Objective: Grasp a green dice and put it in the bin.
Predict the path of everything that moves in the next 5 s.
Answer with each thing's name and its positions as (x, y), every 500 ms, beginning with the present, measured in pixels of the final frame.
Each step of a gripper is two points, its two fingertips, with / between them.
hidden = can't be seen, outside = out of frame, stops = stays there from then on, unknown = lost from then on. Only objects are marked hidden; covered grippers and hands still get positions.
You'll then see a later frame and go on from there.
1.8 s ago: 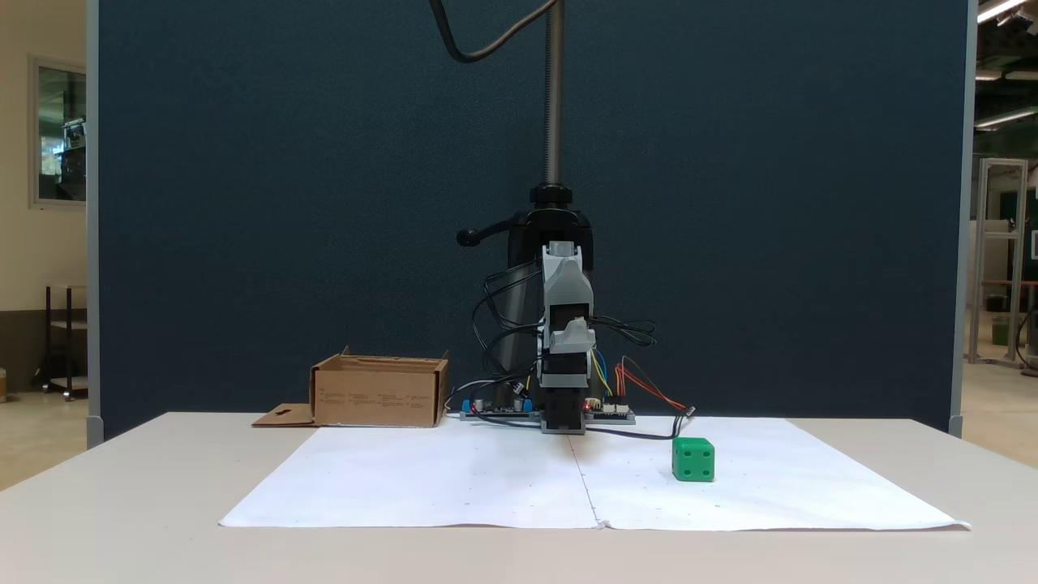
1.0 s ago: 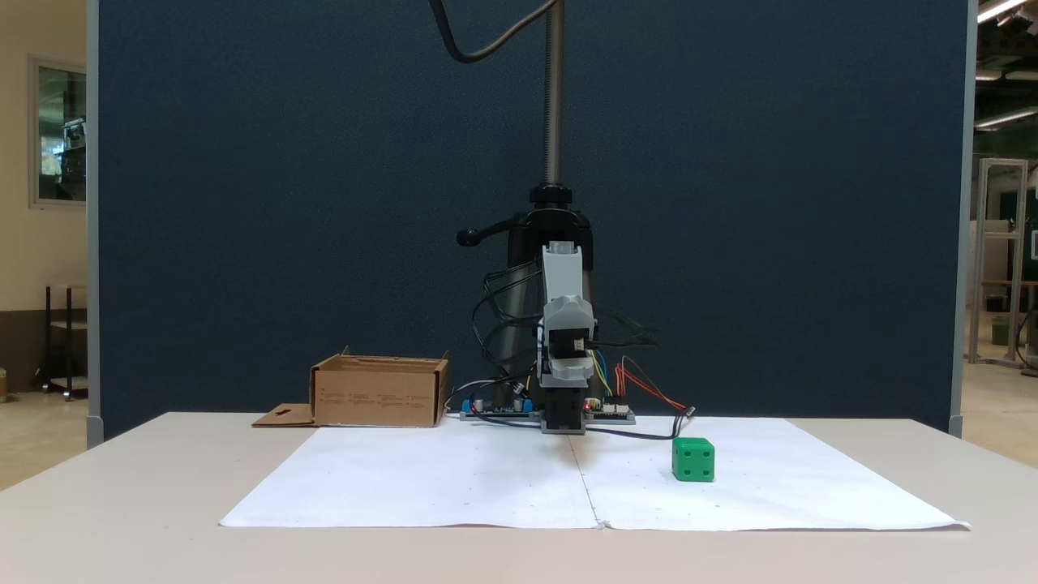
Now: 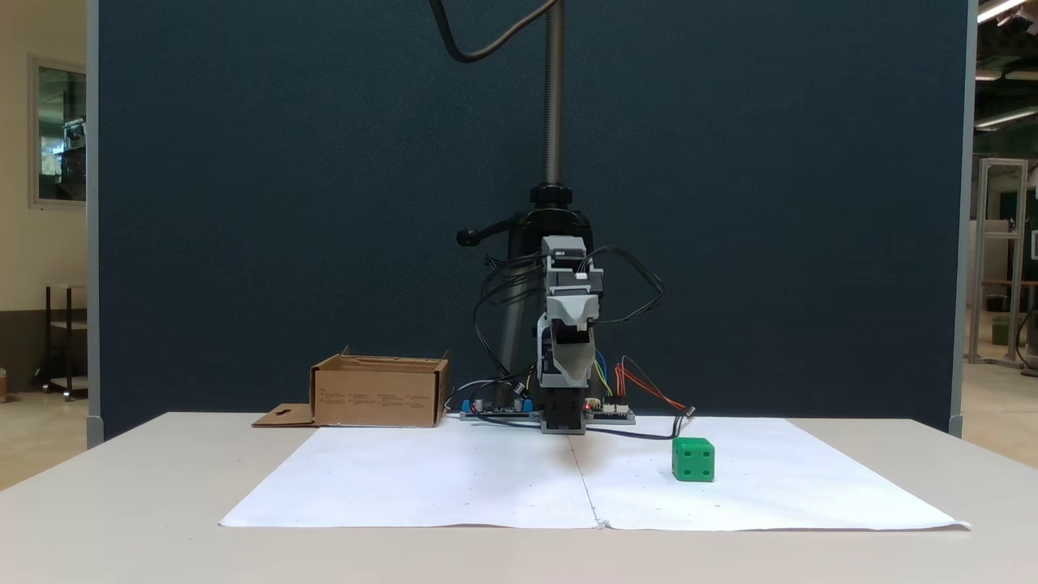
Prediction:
gripper: (583, 272)/(586, 326) (606, 274)/(607, 316) (614, 329)/(615, 344) (635, 312)/(638, 328) (671, 313)/(670, 331) (689, 310)/(690, 330) (699, 358)/(699, 370) (725, 378)/(719, 386) (733, 378)/(726, 386) (732, 388)/(725, 395) (736, 409)/(727, 412)

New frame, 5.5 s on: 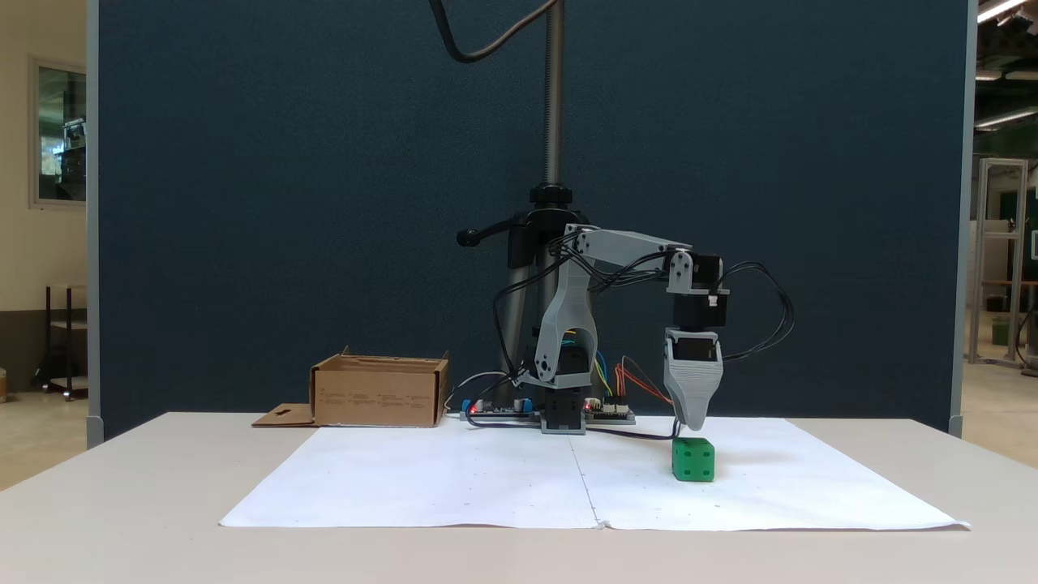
green dice: (693, 459) (693, 459) (693, 459) (693, 459) (693, 459) (693, 459) (693, 459) (693, 459) (688, 457) (656, 423) (564, 360)
gripper: (741, 423)/(730, 423) (744, 432)/(733, 431) (740, 461)/(730, 455) (747, 476)/(734, 469) (741, 489)/(730, 479) (735, 491)/(726, 481) (732, 492)/(724, 482) (735, 493)/(728, 484) (735, 491)/(730, 485) (707, 461)/(708, 459) (571, 369)/(587, 377)

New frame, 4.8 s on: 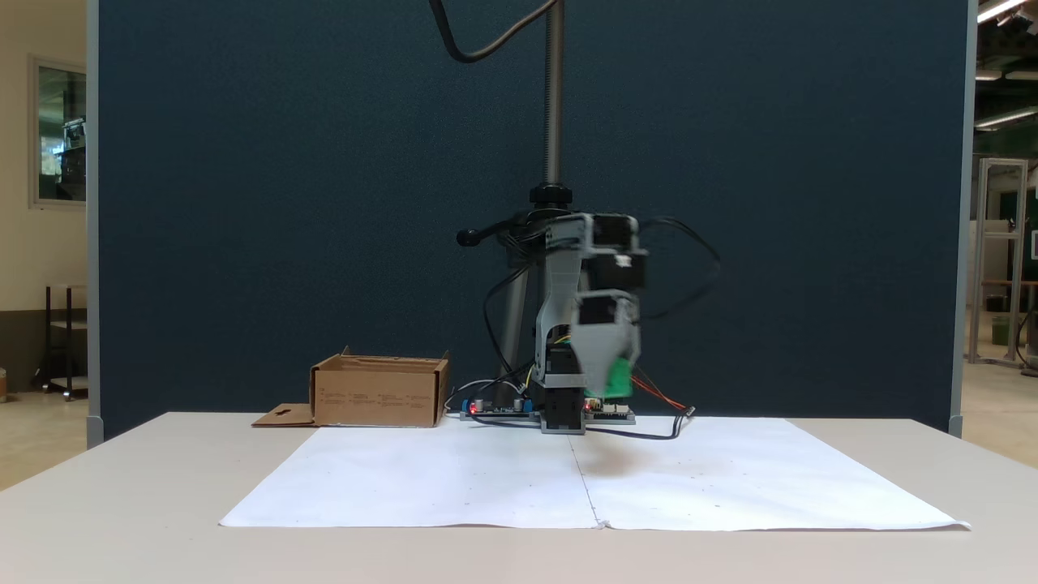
green dice: (610, 375) (495, 337) (388, 305) (380, 304) (388, 313) hidden hidden hidden hidden hidden hidden
gripper: (630, 386)/(641, 392) (464, 321)/(486, 336) (324, 276)/(344, 294) (332, 285)/(350, 299) (341, 303)/(360, 314) (328, 303)/(361, 322) (305, 294)/(343, 318) (324, 211)/(359, 254) (478, 169)/(498, 226) (567, 295)/(574, 345) (569, 299)/(574, 355)

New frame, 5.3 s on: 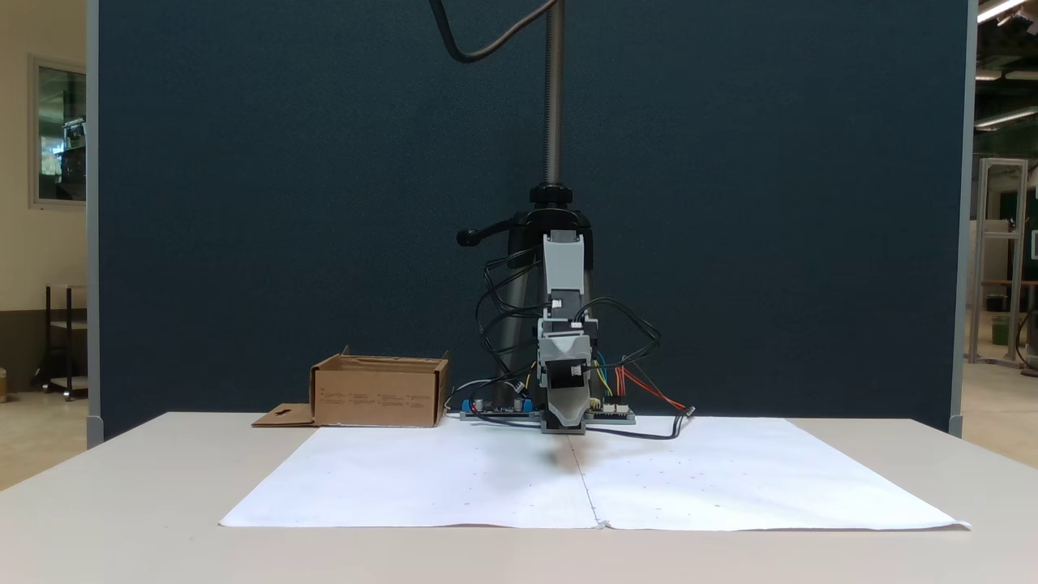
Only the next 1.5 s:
gripper: (572, 308)/(577, 364) (570, 289)/(576, 344) (568, 233)/(575, 277) (568, 232)/(575, 276)

